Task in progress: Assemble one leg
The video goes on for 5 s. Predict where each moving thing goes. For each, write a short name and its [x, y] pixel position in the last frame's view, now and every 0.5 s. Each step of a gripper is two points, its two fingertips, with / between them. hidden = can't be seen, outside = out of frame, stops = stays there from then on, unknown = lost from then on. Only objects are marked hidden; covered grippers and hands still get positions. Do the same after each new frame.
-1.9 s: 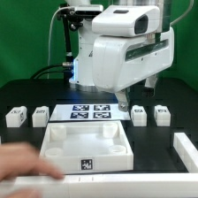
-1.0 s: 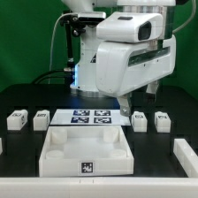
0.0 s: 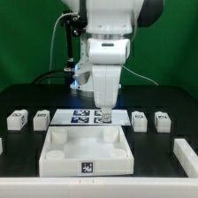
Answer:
white square tabletop: [87, 151] [87, 151] [87, 151] [87, 153] [89, 155] [127, 162] [139, 163] stops
robot gripper: [107, 122]/[107, 108] [85, 143]/[86, 127] [84, 141]/[84, 136] [84, 139]/[84, 136] [86, 140]/[86, 137] [119, 147]/[119, 143] [130, 149]/[130, 145] [131, 154]/[129, 138] [132, 151]/[129, 133] [139, 139]/[144, 123] [152, 117]/[178, 104]

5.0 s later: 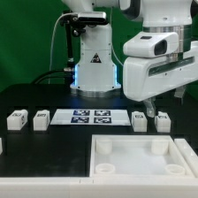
white table leg with tags: [163, 122] [163, 122] [163, 122] [163, 122] [163, 122] [163, 122] [165, 122] [166, 121] [163, 111] [157, 95] [153, 83]
robot gripper: [152, 117]/[178, 104] [148, 119]/[186, 112] [146, 119]/[184, 112] [147, 120]/[185, 115] [148, 121]/[185, 118] [151, 123]/[184, 121] [158, 126]/[177, 124] [160, 126]/[175, 125] [157, 113]/[171, 111] [149, 91]/[167, 88] [144, 74]/[164, 71]

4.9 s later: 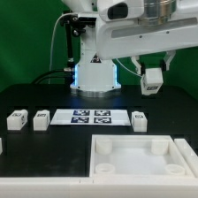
white table leg with tags: [152, 82] [158, 90] [164, 98] [170, 105] [173, 123] [175, 137] [175, 144] [178, 149] stops
robot gripper: [143, 74]/[163, 70] [147, 78]/[169, 74] [151, 82]/[175, 77] [156, 86]/[181, 81] [159, 105]/[185, 100] [161, 119]/[187, 114] [161, 126]/[187, 121] [152, 130]/[195, 122] [148, 131]/[196, 121] [149, 131]/[196, 122] [151, 136]/[196, 127]

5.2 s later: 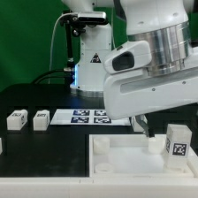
white square tabletop: [138, 163] [138, 163] [140, 163] [143, 163] [144, 164] [144, 164] [144, 164] [143, 164] [142, 163] [140, 163] [140, 163]
white table leg with tags: [178, 149] [178, 149] [174, 149] [176, 150] [178, 151] [180, 151] [181, 151] [180, 151] [178, 151] [174, 152] [176, 153]
robot gripper: [152, 138]/[196, 129] [153, 140]/[196, 131] [160, 138]/[186, 134] [165, 137]/[186, 142] [168, 137]/[189, 145] [163, 138]/[194, 145] [161, 143]/[196, 143] [165, 146]/[196, 143] [168, 142]/[193, 148] [168, 141]/[190, 151] [159, 144]/[196, 148]

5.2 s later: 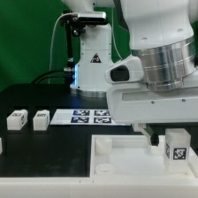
white square tabletop: [140, 163] [140, 163] [140, 163] [139, 163] [139, 163] [139, 163] [139, 163] [141, 163] [142, 162] [140, 158] [135, 156]
white table leg with tags: [177, 153] [176, 152] [175, 152] [177, 152] [178, 152] [178, 152] [177, 152] [177, 153] [178, 152] [174, 150] [166, 150]
robot gripper: [155, 145]/[196, 147] [155, 154]/[194, 146] [167, 152]/[185, 150] [174, 152]/[179, 154] [170, 149]/[188, 147] [168, 150]/[192, 142] [164, 157]/[188, 144] [164, 158]/[186, 145] [166, 153]/[189, 146] [161, 148]/[187, 149] [153, 147]/[178, 152]

